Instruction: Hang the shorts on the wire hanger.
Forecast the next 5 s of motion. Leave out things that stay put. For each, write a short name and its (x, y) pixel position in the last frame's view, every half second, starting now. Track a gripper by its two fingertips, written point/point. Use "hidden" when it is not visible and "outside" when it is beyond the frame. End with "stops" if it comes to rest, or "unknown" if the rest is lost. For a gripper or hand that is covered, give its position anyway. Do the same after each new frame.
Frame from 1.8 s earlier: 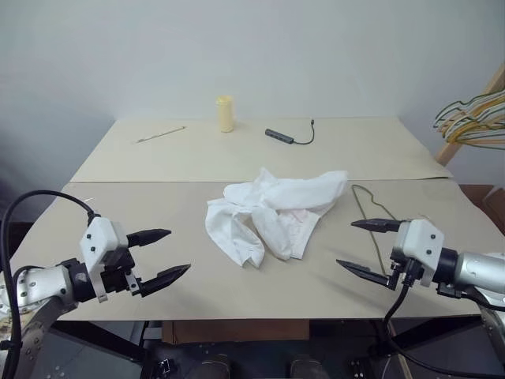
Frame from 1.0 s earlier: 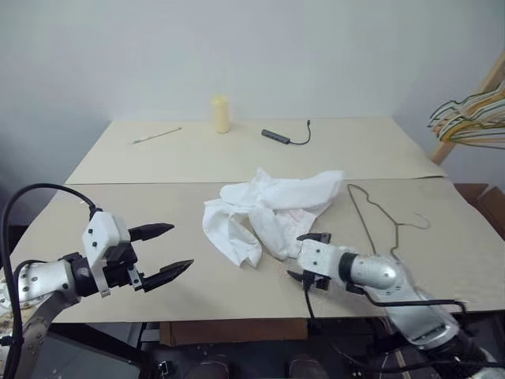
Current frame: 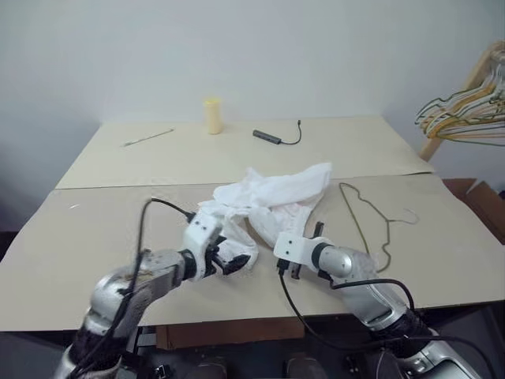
white shorts: (262, 212) (258, 223) (254, 234) (251, 239) (242, 119) (249, 114) (242, 185) (232, 229) (235, 251) (242, 259) (243, 257)
olive green wire hanger: (373, 221) (370, 220) (366, 219) (364, 220) (357, 212) (346, 206) (337, 209) (342, 214) (354, 217) (365, 221) (370, 222)
left gripper: (229, 238)/(251, 257) (210, 253)/(224, 267) (191, 268)/(198, 278) (174, 271)/(176, 276) (161, 77)/(165, 80) (176, 71)/(179, 74) (180, 203)/(181, 208) (177, 288)/(178, 293) (182, 311)/(182, 327) (181, 276)/(181, 311) (204, 216)/(213, 243)
right gripper: (296, 242)/(290, 249) (304, 243)/(301, 251) (313, 244)/(313, 252) (324, 226)/(325, 233) (327, 67)/(330, 72) (328, 79)/(328, 84) (311, 184)/(311, 189) (303, 235)/(306, 241) (313, 257)/(316, 270) (337, 261)/(337, 292) (380, 250)/(376, 259)

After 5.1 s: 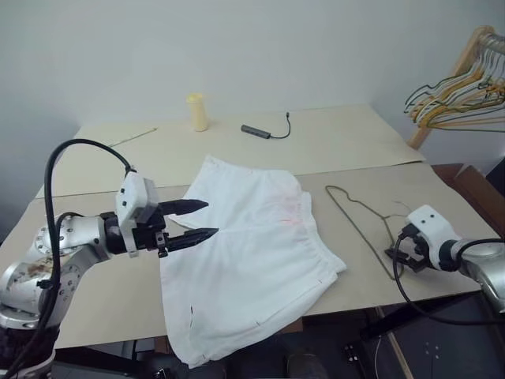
white shorts: (244, 257) (244, 257) (241, 258) (231, 262) (219, 265) (215, 266) (215, 266) (225, 263) (231, 260) stops
olive green wire hanger: (372, 222) (376, 220) (373, 186) (328, 157) (296, 164) (283, 167) (264, 181) (261, 192) (268, 194) (268, 196) (324, 200)
left gripper: (209, 204)/(219, 230) (214, 209)/(222, 235) (216, 198)/(224, 223) (214, 166)/(224, 185) (237, 183)/(245, 201) (248, 200)/(251, 209) (229, 209)/(229, 213) (220, 212)/(220, 216) (225, 212)/(225, 216) (225, 212)/(225, 216) (199, 186)/(206, 212)
right gripper: (389, 248)/(384, 252) (394, 251)/(391, 255) (396, 230)/(393, 235) (373, 168)/(371, 173) (347, 161)/(346, 165) (338, 160)/(336, 164) (338, 163)/(330, 185) (322, 183)/(315, 214) (309, 202)/(306, 217) (306, 213)/(305, 218) (350, 235)/(348, 239)

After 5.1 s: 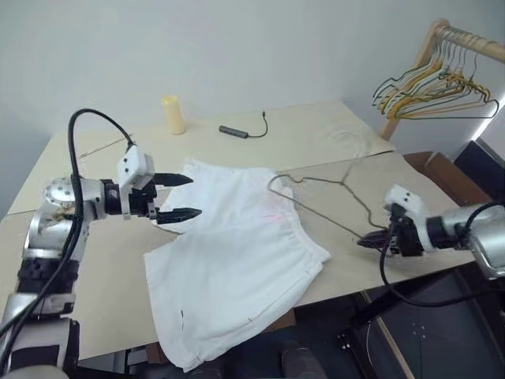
white shorts: (230, 260) (232, 259) (238, 257) (241, 256) (238, 255) (240, 254) (239, 255) (239, 254) (241, 253) (237, 253) (231, 253)
olive green wire hanger: (335, 201) (363, 228) (346, 223) (332, 218) (319, 210) (317, 216) (316, 223) (317, 218) (320, 207) (300, 194) (273, 180)
left gripper: (193, 181)/(202, 212) (213, 196)/(224, 231) (211, 199)/(222, 235) (208, 205)/(219, 242) (205, 205)/(216, 242) (204, 205)/(215, 243) (203, 203)/(214, 242) (203, 204)/(214, 242) (203, 205)/(214, 243) (192, 183)/(201, 224) (178, 156)/(185, 201)
right gripper: (359, 239)/(357, 243) (376, 271)/(373, 274) (361, 268)/(359, 272) (347, 255)/(346, 258) (338, 246)/(336, 249) (338, 253)/(336, 256) (339, 260)/(337, 263) (338, 253)/(336, 257) (336, 242)/(335, 245) (325, 225)/(323, 229) (310, 206)/(308, 210)

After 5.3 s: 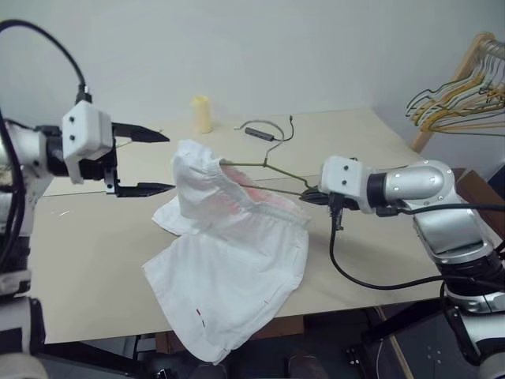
white shorts: (227, 253) (224, 257) (219, 262) (215, 267) (215, 266) (214, 266) (217, 264) (228, 261) (236, 256) (243, 248) (247, 247)
olive green wire hanger: (256, 171) (250, 178) (243, 180) (237, 183) (232, 181) (230, 181) (224, 187) (222, 204) (228, 207) (237, 195) (241, 189)
left gripper: (170, 140)/(176, 186) (184, 156)/(187, 190) (190, 180)/(192, 198) (196, 203)/(197, 206) (193, 203)/(194, 206) (192, 205)/(193, 208) (188, 210)/(190, 213) (183, 223)/(184, 226) (189, 226)/(191, 229) (204, 217)/(206, 220) (209, 212)/(210, 215)
right gripper: (301, 194)/(299, 198) (309, 189)/(304, 201) (319, 181)/(310, 202) (330, 172)/(317, 202) (331, 187)/(317, 209) (300, 212)/(295, 224) (283, 226)/(286, 231) (296, 212)/(298, 216) (296, 204)/(296, 208) (291, 207)/(287, 212) (293, 212)/(286, 220)

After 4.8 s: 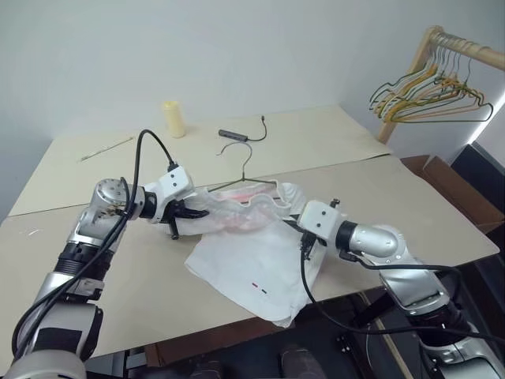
white shorts: (245, 247) (251, 247) (257, 248) (257, 253) (256, 254) (261, 255) (287, 246) (348, 219) (410, 201) (430, 213) (450, 224)
olive green wire hanger: (241, 189) (241, 188) (243, 188) (250, 192) (251, 193) (258, 192) (299, 181) (399, 152) (484, 129) hidden hidden
left gripper: (208, 211)/(209, 214) (207, 211)/(208, 214) (205, 210)/(207, 214) (209, 212)/(211, 215) (210, 213)/(211, 216) (208, 210)/(210, 220) (196, 182)/(199, 214) (199, 124)/(215, 159) (213, 114)/(230, 152) (216, 110)/(231, 144) (219, 106)/(231, 136)
right gripper: (289, 215)/(282, 220) (309, 192)/(300, 213) (324, 171)/(315, 206) (296, 188)/(297, 217) (299, 194)/(292, 216) (309, 200)/(299, 217) (338, 205)/(332, 216) (403, 197)/(401, 202) (460, 175)/(458, 181) outside outside

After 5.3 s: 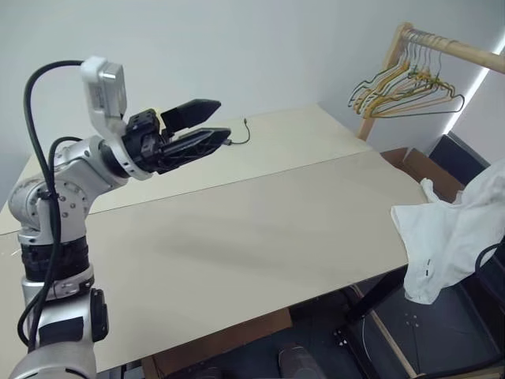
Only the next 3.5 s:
white shorts: (462, 231) (464, 227) (469, 222) (465, 213) (462, 215) (460, 217) (476, 236) (497, 261)
left gripper: (221, 103)/(231, 131) (222, 103)/(234, 132) (223, 105)/(236, 135) (223, 107)/(236, 138) (223, 107)/(235, 140) (221, 110)/(234, 142) (201, 157)/(218, 190) (177, 215)/(198, 249)

